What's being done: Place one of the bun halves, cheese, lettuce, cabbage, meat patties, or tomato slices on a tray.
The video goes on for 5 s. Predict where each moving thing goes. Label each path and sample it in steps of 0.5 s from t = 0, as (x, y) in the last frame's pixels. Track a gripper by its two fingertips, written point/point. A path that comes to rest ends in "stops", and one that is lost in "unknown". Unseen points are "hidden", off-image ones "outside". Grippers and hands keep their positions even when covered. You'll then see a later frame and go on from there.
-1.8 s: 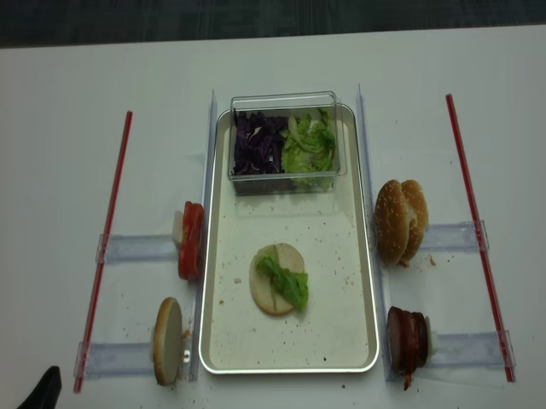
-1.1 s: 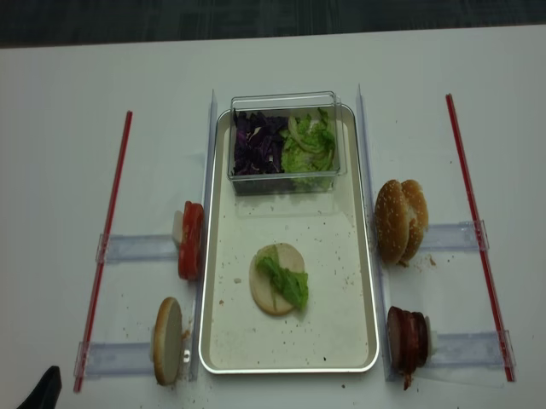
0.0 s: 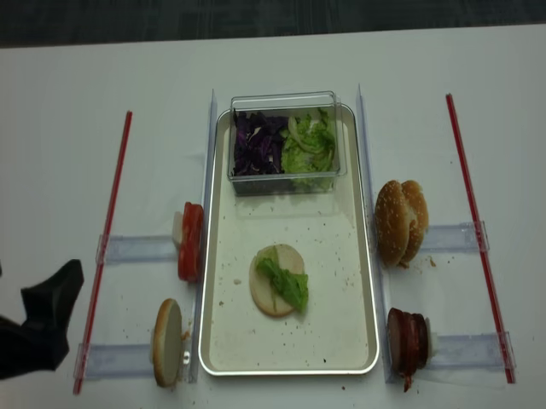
black gripper: (78, 262)/(0, 268) (108, 231)/(39, 236) (135, 209)/(75, 214) (149, 230)/(94, 237) (165, 236)/(114, 235) (187, 239)/(143, 234) (222, 240)/(177, 238) (221, 245)/(178, 241) (223, 248)/(181, 244) (226, 251)/(184, 246) (229, 250)/(186, 245)

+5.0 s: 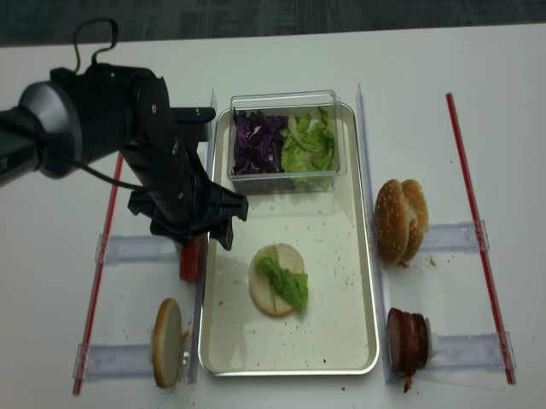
red tomato slice: (195, 241) (195, 241) (197, 245) (196, 243) (195, 241) (195, 233) (198, 210) (200, 197) (225, 198) (256, 203) (280, 198)
black gripper: (229, 250)/(186, 245) (220, 248)/(188, 244) (215, 254)/(192, 251) (210, 250)/(193, 247) (205, 245)/(194, 244) (201, 236)/(194, 235) (202, 212)/(195, 212) (204, 199)/(197, 199) (229, 199)/(222, 201) (260, 201)/(254, 205) (283, 197)/(278, 201)

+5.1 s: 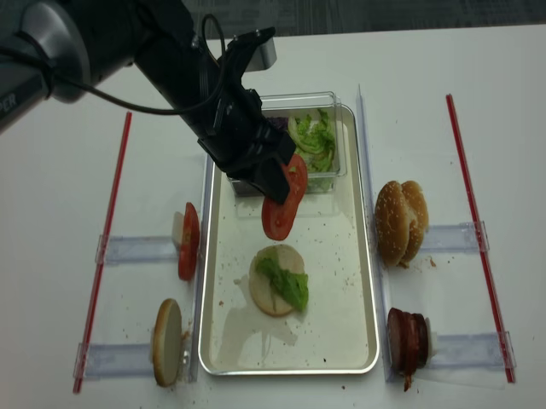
red tomato slice: (285, 196) (273, 203) (277, 237) (281, 258) (284, 264) (284, 279) (283, 285) (283, 285) (282, 276) (278, 274) (276, 274)
black gripper: (288, 195)/(283, 199) (271, 203)/(273, 202) (274, 238)/(277, 235) (276, 259)/(281, 255) (280, 263)/(284, 259) (278, 278)/(283, 274) (277, 284)/(282, 280) (277, 284)/(282, 280) (275, 272)/(284, 266) (260, 260)/(275, 248) (254, 257)/(275, 242)

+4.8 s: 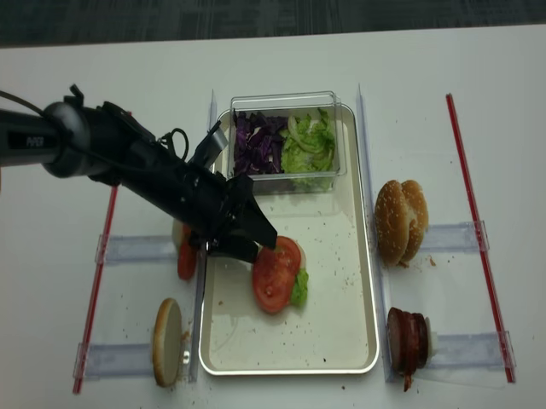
black gripper: (255, 258)/(276, 243) (253, 256)/(272, 240) (251, 249)/(276, 228) (254, 190)/(280, 170) (247, 171)/(275, 154) (206, 174)/(240, 168) (140, 166)/(184, 176) (108, 162)/(155, 177) (83, 163)/(132, 170) (65, 173)/(115, 173) (55, 187)/(108, 187)

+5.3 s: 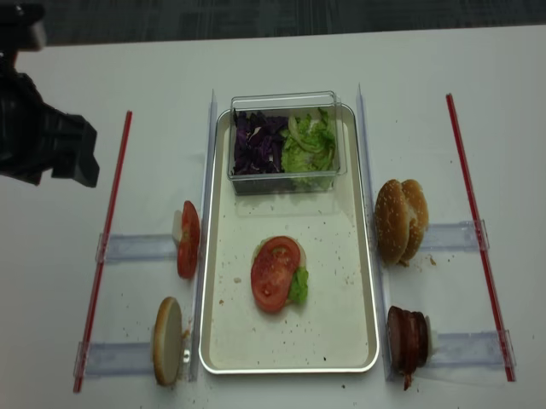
black gripper: (37, 183)/(94, 185) (7, 231)/(61, 222) (5, 298)/(48, 282) (21, 364)/(55, 351) (40, 382)/(49, 380) (44, 378)/(49, 378) (46, 370)/(50, 370) (46, 366)/(50, 366) (46, 366)/(50, 366) (46, 366)/(50, 366) (41, 364)/(46, 364)

